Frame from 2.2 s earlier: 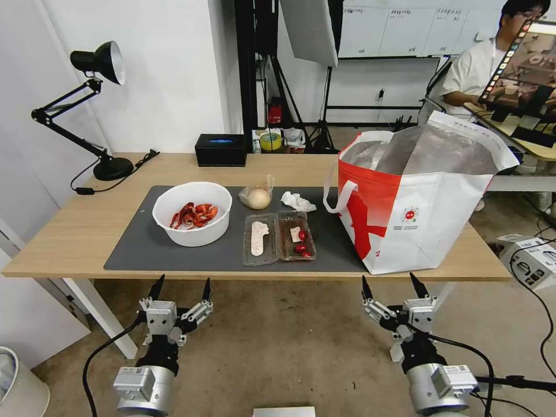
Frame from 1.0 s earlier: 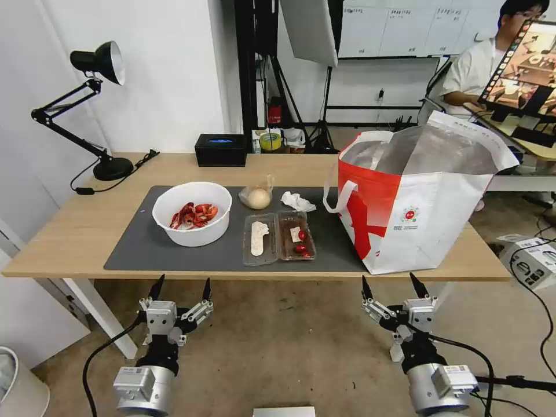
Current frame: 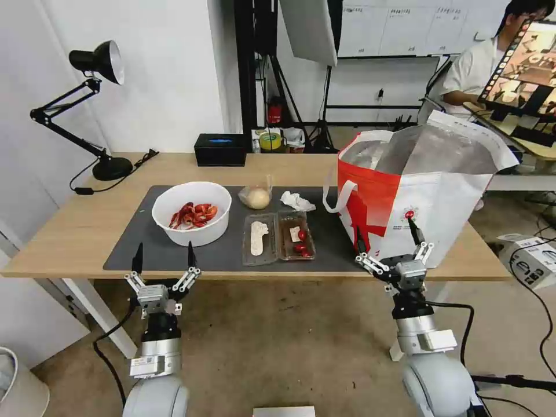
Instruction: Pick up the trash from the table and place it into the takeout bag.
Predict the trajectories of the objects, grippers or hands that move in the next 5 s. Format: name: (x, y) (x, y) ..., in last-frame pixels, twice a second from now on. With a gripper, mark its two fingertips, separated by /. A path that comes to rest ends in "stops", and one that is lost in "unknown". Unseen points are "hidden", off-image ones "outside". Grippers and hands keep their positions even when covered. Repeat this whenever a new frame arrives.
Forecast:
robot's left gripper: (139, 245)/(190, 242) (148, 249)/(198, 248) (155, 242)/(202, 241) (208, 248)/(241, 242) (245, 259)/(269, 239) (255, 268)/(278, 243) (261, 270)/(284, 245) (260, 269)/(282, 244) (260, 269)/(283, 244) (258, 267)/(281, 243) (264, 259)/(285, 234)
robot's right gripper: (407, 221)/(358, 230) (406, 222)/(357, 230) (408, 222)/(358, 230) (409, 226)/(359, 235) (411, 230)/(361, 238) (410, 231)/(361, 240) stops

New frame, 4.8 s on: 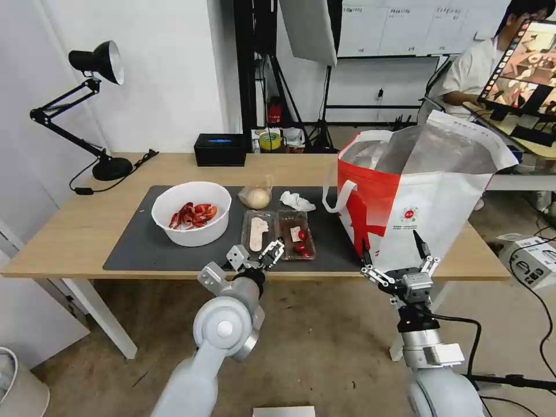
clear plastic clamshell container: (278, 236) (282, 234) (288, 232) (293, 232) stops
robot's left gripper: (260, 263)/(281, 239) (265, 251)/(285, 226) (270, 246)/(290, 221) (278, 245)/(299, 221) (275, 236)/(303, 220) (285, 230)/(308, 227) (287, 237)/(291, 237) (294, 239)/(294, 239) (295, 247)/(296, 247) stops
robot's right gripper: (413, 233)/(364, 241) (411, 234)/(362, 242) (410, 234)/(361, 243) (413, 233)/(364, 241) (414, 234)/(364, 241) (414, 234)/(364, 242) (413, 234)/(364, 241) (414, 232)/(364, 240) (412, 232)/(364, 238) (390, 239)/(349, 242) (361, 245)/(329, 242)

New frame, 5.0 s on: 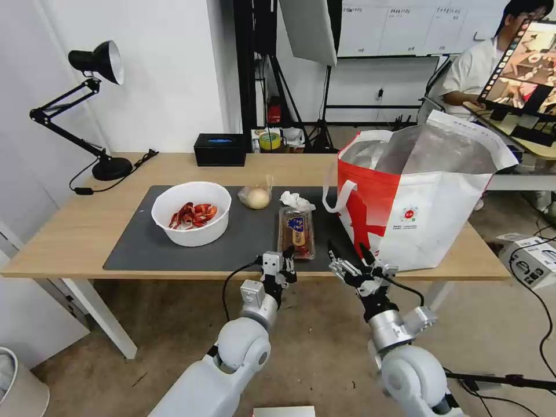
robot's left gripper: (293, 247)/(293, 247) (295, 248)/(295, 248) (297, 249)/(298, 249) (297, 248)/(297, 248) (297, 247)/(298, 247) (298, 247)/(298, 247) (298, 247)/(298, 247) (296, 247)/(296, 247) (297, 246)/(297, 246) (286, 235)/(292, 235) (256, 219)/(283, 221)
robot's right gripper: (361, 245)/(329, 242) (351, 244)/(328, 234) (341, 238)/(319, 225) (333, 233)/(311, 220) (326, 234)/(303, 221) (319, 230)/(295, 218) (317, 232)/(293, 221) (308, 234)/(298, 229) (305, 235)/(305, 235) stops

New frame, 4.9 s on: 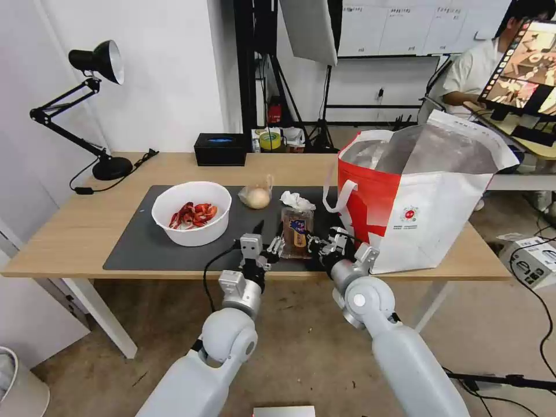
clear plastic clamshell container: (297, 233) (296, 233) (291, 232) (284, 222) (280, 195) (290, 157) (324, 123) (356, 109) (383, 101) (398, 108) (406, 122)
robot's left gripper: (261, 222)/(283, 223) (238, 217)/(276, 220) (216, 224)/(256, 225) (194, 228)/(233, 226) (196, 237)/(235, 235) (200, 243)/(239, 241) (203, 245)/(243, 242) stops
robot's right gripper: (306, 233)/(306, 233) (308, 229)/(308, 229) (300, 225)/(300, 225) (292, 214)/(292, 214) (291, 189)/(291, 189) (303, 150)/(303, 150) (340, 123)/(340, 123) (372, 107)/(372, 107) (401, 101)/(401, 101) (421, 100)/(421, 100) (425, 116)/(425, 116)

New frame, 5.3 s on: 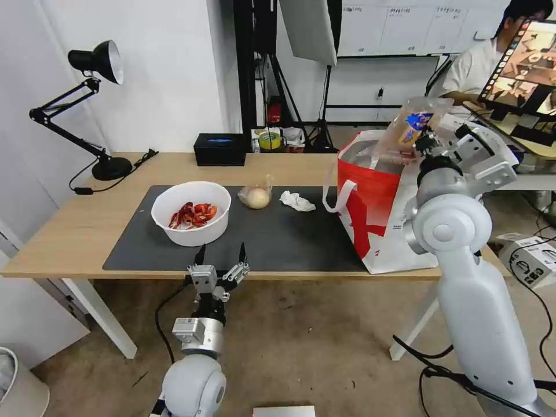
robot's left gripper: (204, 247)/(244, 245) (204, 247)/(244, 245) (203, 247)/(243, 244) (203, 246)/(243, 244) (199, 245)/(240, 242) (195, 241)/(237, 236) (189, 239)/(231, 234) (185, 237)/(227, 232) (187, 236)/(230, 230) (180, 235)/(225, 231) (169, 235)/(216, 231)
robot's right gripper: (428, 130)/(428, 130) (427, 138)/(427, 138) (430, 147)/(420, 134) (437, 136)/(412, 107) (414, 118)/(379, 100) (384, 146)/(343, 147) (364, 182)/(325, 192) (340, 205)/(306, 217) (332, 214)/(298, 226) (357, 220)/(318, 231) (370, 236)/(328, 244)

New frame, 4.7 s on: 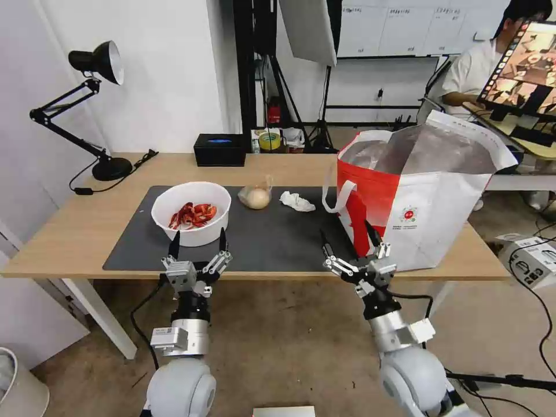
robot's right gripper: (365, 224)/(323, 234) (370, 238)/(328, 246) (370, 237)/(328, 245) (354, 238)/(314, 248) (332, 237)/(296, 247) (332, 237)/(296, 247) (322, 231)/(287, 238) (322, 215)/(287, 222) (316, 207)/(282, 212) (313, 208)/(280, 210) (309, 204)/(277, 205)

